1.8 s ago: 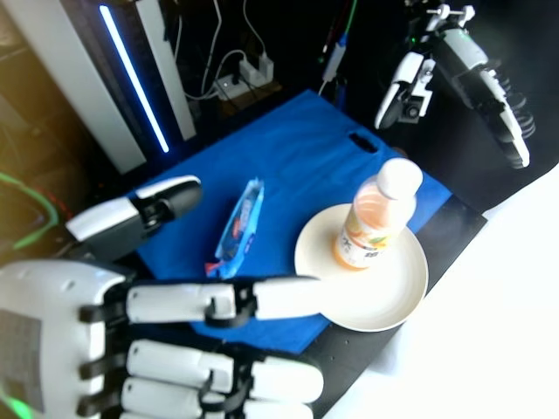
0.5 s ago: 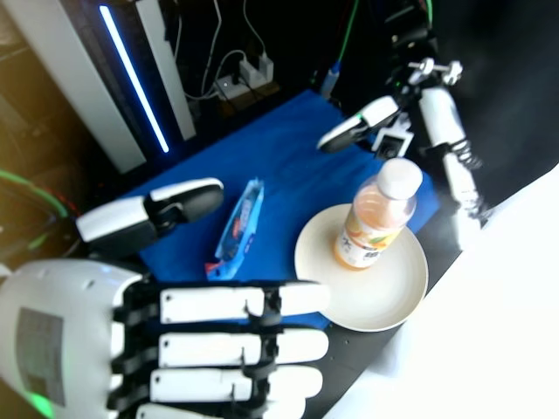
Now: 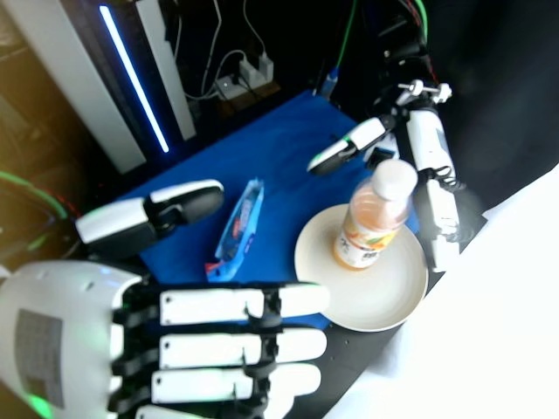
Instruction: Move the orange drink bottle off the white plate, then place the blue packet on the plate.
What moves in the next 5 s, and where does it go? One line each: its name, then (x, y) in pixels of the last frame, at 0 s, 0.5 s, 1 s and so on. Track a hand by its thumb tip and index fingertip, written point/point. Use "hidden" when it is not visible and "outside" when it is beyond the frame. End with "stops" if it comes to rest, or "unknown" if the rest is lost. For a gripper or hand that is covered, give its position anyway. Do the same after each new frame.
orange drink bottle: (372, 217) (366, 213) (371, 176) (376, 139) (369, 128) (358, 124) (347, 120) (347, 122) stops
left robot hand: (220, 196)/(328, 298) (224, 197)/(329, 291) (223, 194)/(326, 286) (222, 191)/(323, 281) (223, 188)/(324, 276) (225, 186)/(325, 272) (227, 184)/(327, 267) (228, 183)/(329, 265) (226, 176)/(330, 245) (213, 152)/(324, 177) (198, 171)/(296, 208)
right robot hand: (311, 169)/(443, 266) (334, 196)/(382, 251) (338, 161)/(386, 214) (342, 126)/(390, 177) (337, 114)/(380, 163) (330, 108)/(367, 155) (323, 102)/(354, 147) (318, 92)/(370, 143) (315, 78)/(391, 137) (323, 60)/(408, 120) (342, 65)/(437, 117)

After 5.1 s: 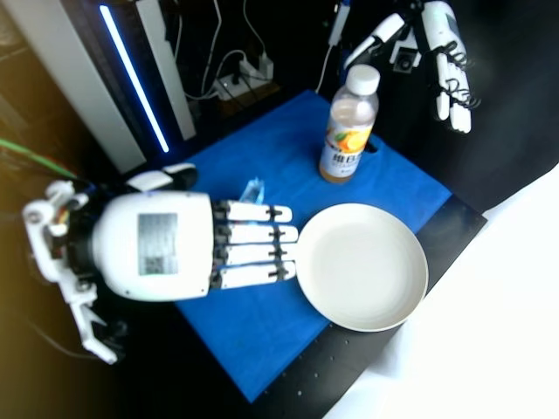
blue packet: (238, 230) (238, 230) (238, 230) (237, 230) (241, 226) (264, 203) (315, 200) (342, 222) (355, 233) (355, 243) (354, 252)
left robot hand: (195, 175)/(290, 214) (197, 182)/(288, 223) (211, 191)/(289, 228) (223, 217)/(266, 236) (229, 219)/(265, 234) (251, 196)/(293, 212) (301, 196)/(343, 212) (330, 218)/(373, 230) (345, 227)/(389, 236) (344, 236)/(386, 247) (343, 244)/(383, 259)
right robot hand: (346, 66)/(443, 117) (352, 51)/(464, 81) (345, 55)/(452, 86) (347, 54)/(455, 85) (349, 48)/(462, 83) (350, 44)/(460, 82) (349, 40)/(458, 83) (341, 54)/(439, 104) (336, 52)/(436, 106) (337, 53)/(431, 100) (337, 54)/(427, 95)

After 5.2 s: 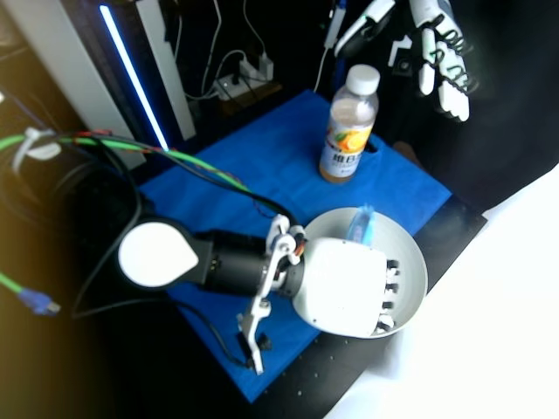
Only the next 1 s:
left robot hand: (342, 248)/(382, 264) (324, 218)/(407, 240) (306, 188)/(432, 216)
right robot hand: (337, 54)/(425, 93) (344, 52)/(429, 90) (352, 49)/(433, 87)

